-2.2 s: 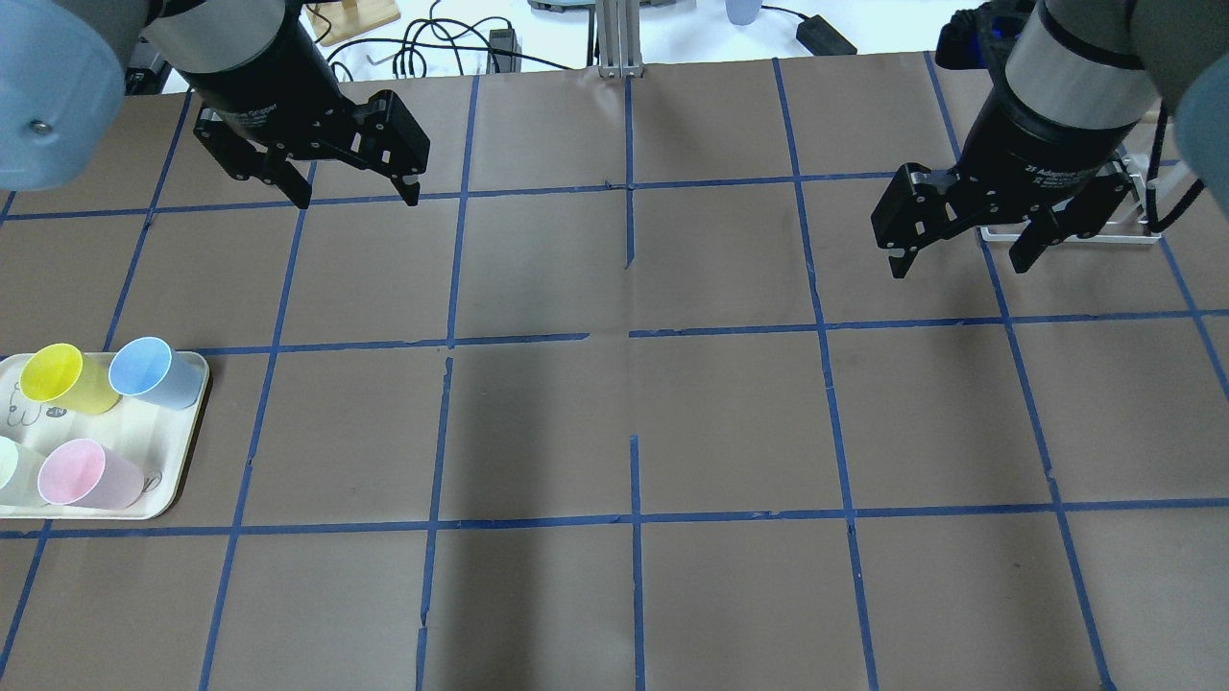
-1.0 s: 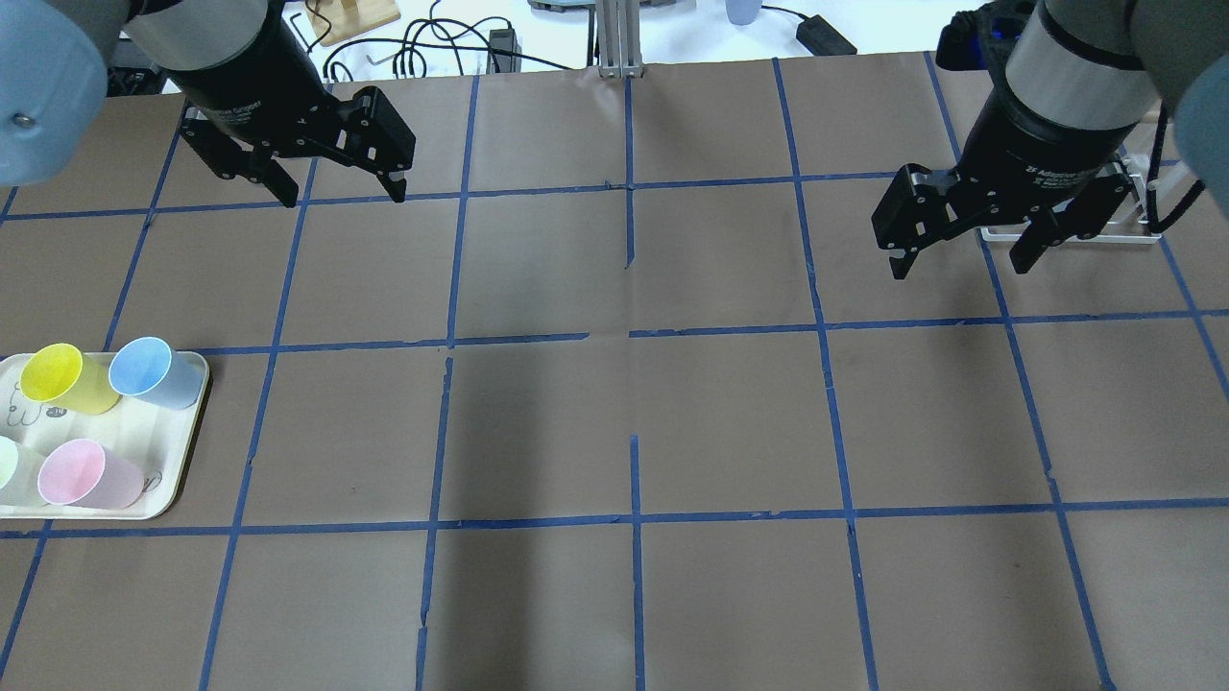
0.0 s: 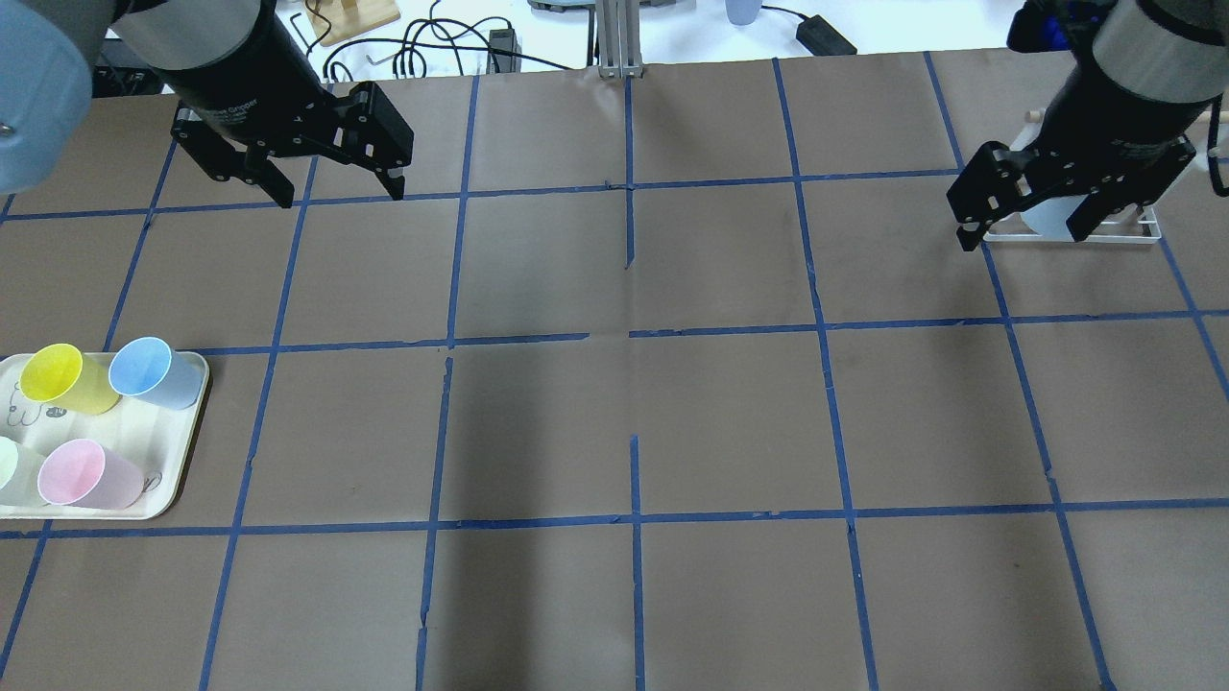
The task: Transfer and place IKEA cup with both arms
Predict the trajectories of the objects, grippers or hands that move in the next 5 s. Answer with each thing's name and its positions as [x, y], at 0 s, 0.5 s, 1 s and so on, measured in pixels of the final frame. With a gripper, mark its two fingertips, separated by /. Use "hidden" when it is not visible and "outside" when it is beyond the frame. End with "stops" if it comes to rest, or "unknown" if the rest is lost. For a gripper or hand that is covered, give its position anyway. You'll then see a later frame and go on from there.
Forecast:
robot's right gripper: [966, 243]/[1068, 234] [1053, 211]/[1137, 187] [1076, 198]/[1151, 173] [1060, 196]/[1130, 172] [1050, 202]/[1119, 179] [1047, 203]/[1115, 180] [1050, 203]/[1112, 182] [1054, 204]/[1104, 187] [1059, 204]/[1102, 189] [1065, 202]/[1102, 190] [1084, 189]/[1085, 189]

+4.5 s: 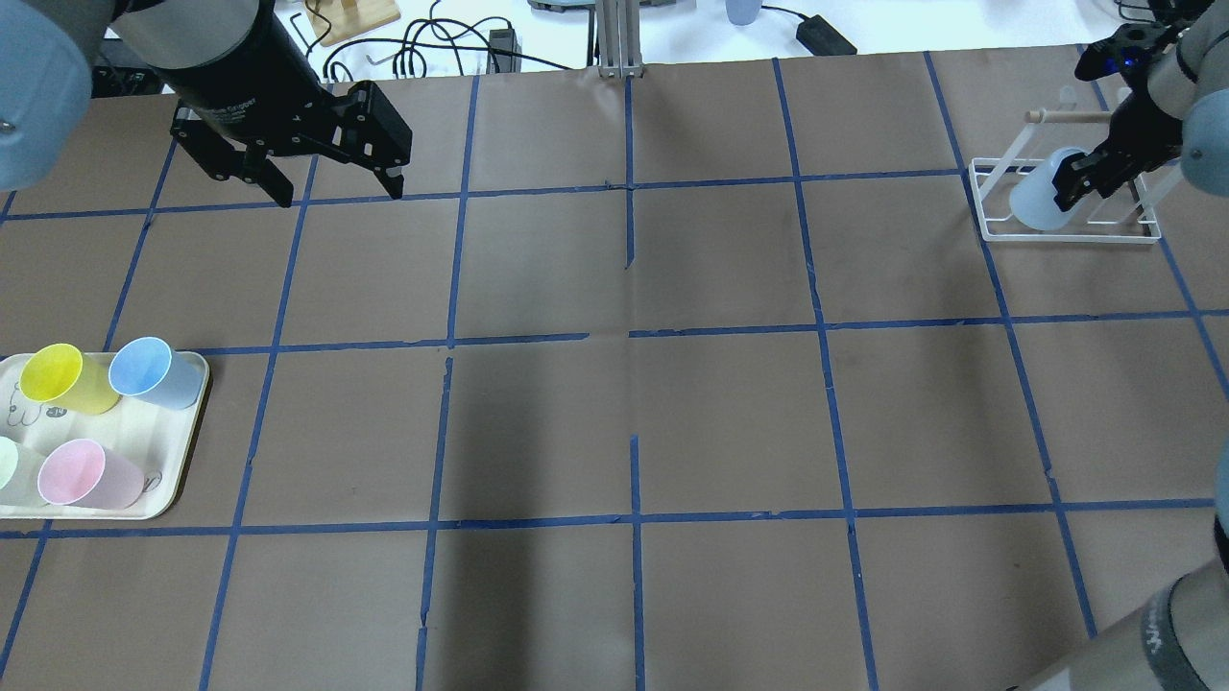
light blue plastic cup: [1050, 190] [1054, 189] [1056, 188] [1057, 189] [1059, 190] [1060, 190] [1060, 190] [1062, 190] [1070, 180] [1059, 163] [1045, 145]
robot's right gripper: [1065, 202]/[1102, 190] [1084, 189]/[1085, 189] [1056, 196]/[1109, 179] [1042, 194]/[1107, 174] [1036, 194]/[1101, 175] [1037, 184]/[1103, 166] [1037, 182]/[1101, 166] [1046, 183]/[1094, 171] [1053, 176]/[1102, 163] [1085, 143]/[1137, 130] [1105, 118]/[1161, 105]

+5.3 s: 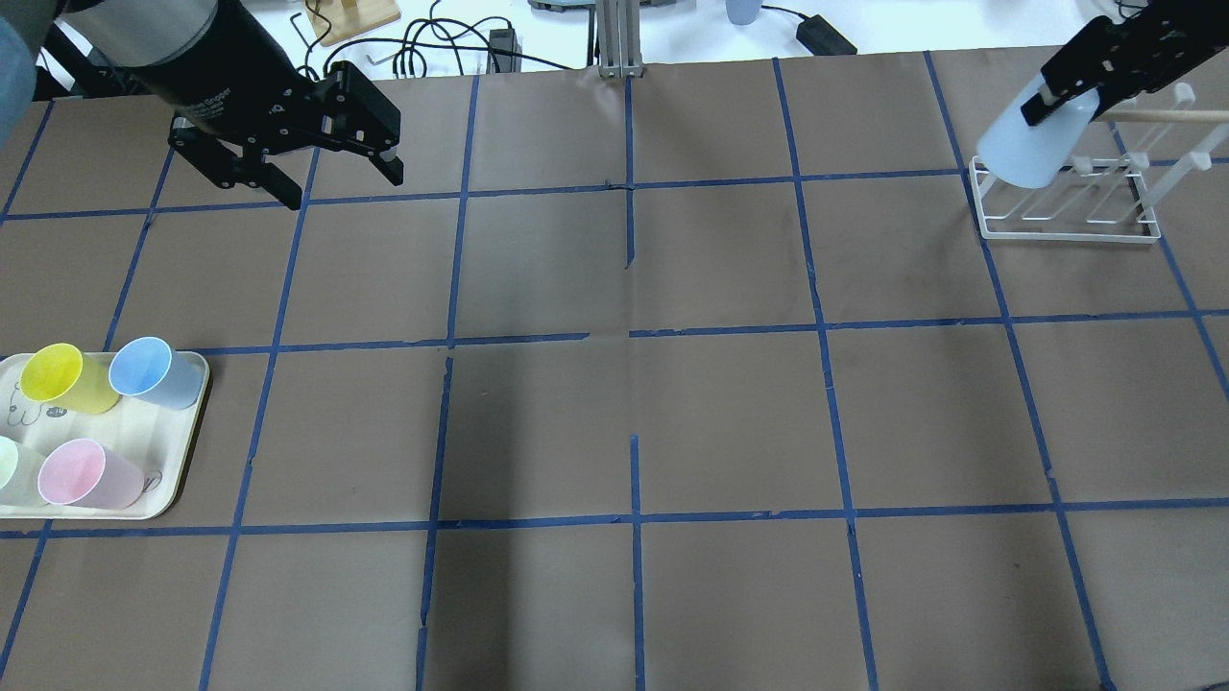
light blue plastic cup: [1035, 132] [909, 116] [829, 105] [780, 97] [742, 104] [710, 125] [693, 135] [683, 138] [674, 141] stops
robot's left gripper: [303, 202]/[397, 179] [328, 223]/[406, 179] [376, 234]/[430, 166] [460, 217]/[481, 126] [524, 192]/[528, 93] [566, 172]/[568, 72] [636, 160]/[646, 55] [650, 155]/[662, 51] [663, 145]/[673, 62] [667, 142]/[677, 62] [678, 119]/[683, 87]
robot's right gripper: [1022, 118]/[1069, 117] [895, 88]/[923, 123] [846, 49]/[854, 117] [806, 46]/[804, 119] [760, 63]/[756, 138] [738, 82]/[734, 160] [695, 100]/[695, 177] stops

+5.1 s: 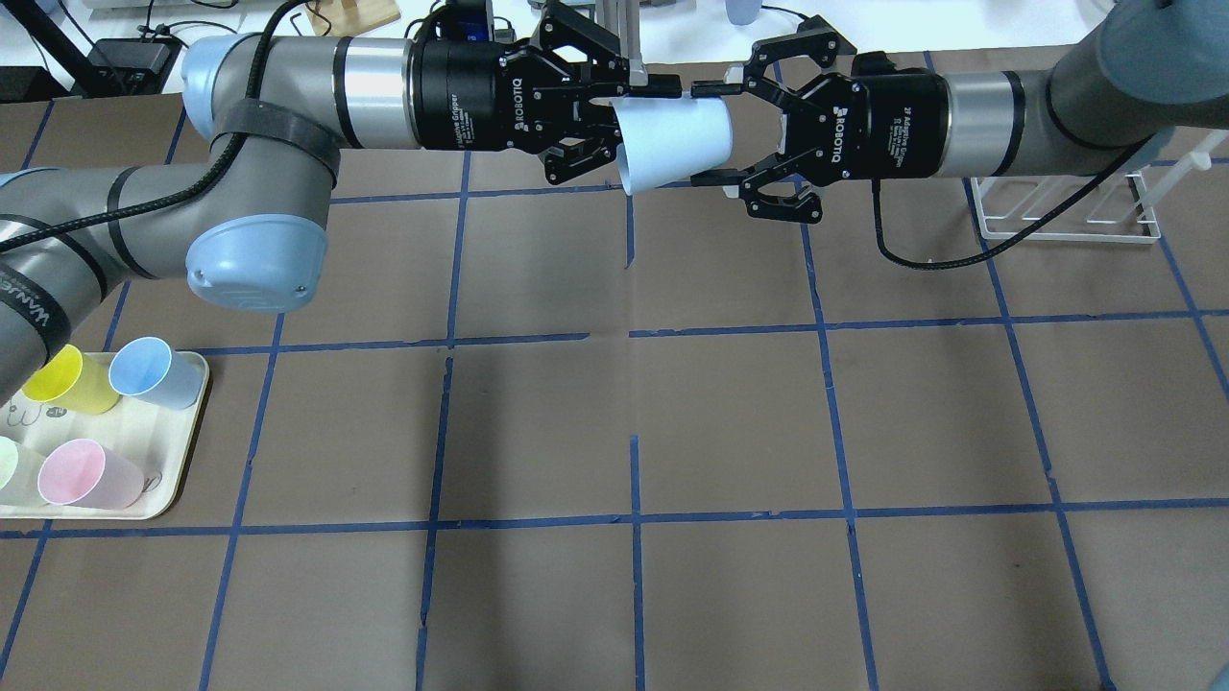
light blue plastic cup: [672, 142] [673, 141] [671, 139] [649, 135] [574, 140] [413, 171] [224, 207] [77, 251] [10, 299] [5, 330] [0, 361]
robot's left gripper: [678, 119]/[683, 88] [680, 106]/[680, 100] [679, 104]/[680, 100] [668, 103]/[669, 98] [596, 110]/[598, 106] [448, 178]/[451, 177] [245, 215]/[248, 215] [80, 255]/[83, 255] outside outside outside
robot's right gripper: [689, 96]/[690, 175] [689, 96]/[690, 174] [701, 78]/[701, 186] [745, 50]/[746, 165] [832, 65]/[850, 177] [887, 137]/[951, 217] [905, 201]/[1012, 231] [896, 266]/[1008, 283] [886, 269]/[996, 285] [868, 245]/[978, 258] [861, 253]/[971, 264]

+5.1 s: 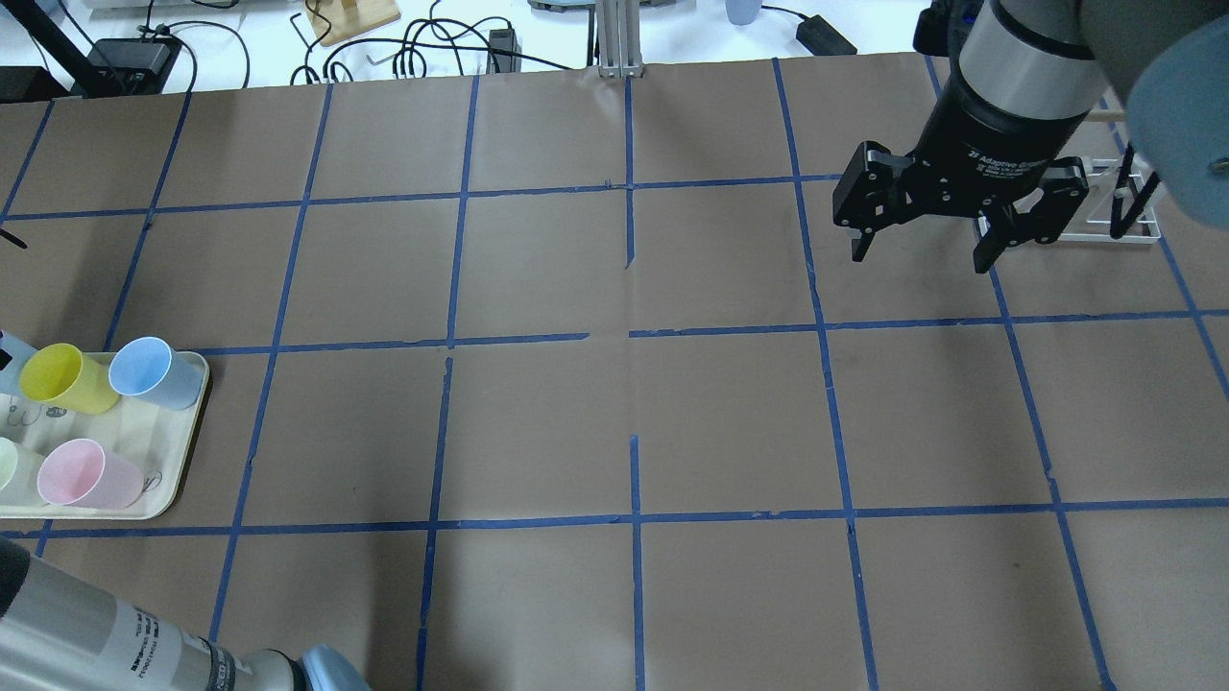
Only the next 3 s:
robot's left gripper: outside outside outside outside/[72, 287] [141, 280]/[239, 272] [288, 251]/[387, 249] [302, 238]/[404, 238]
robot's right gripper: [862, 255]/[973, 266] [873, 277]/[983, 288] stops

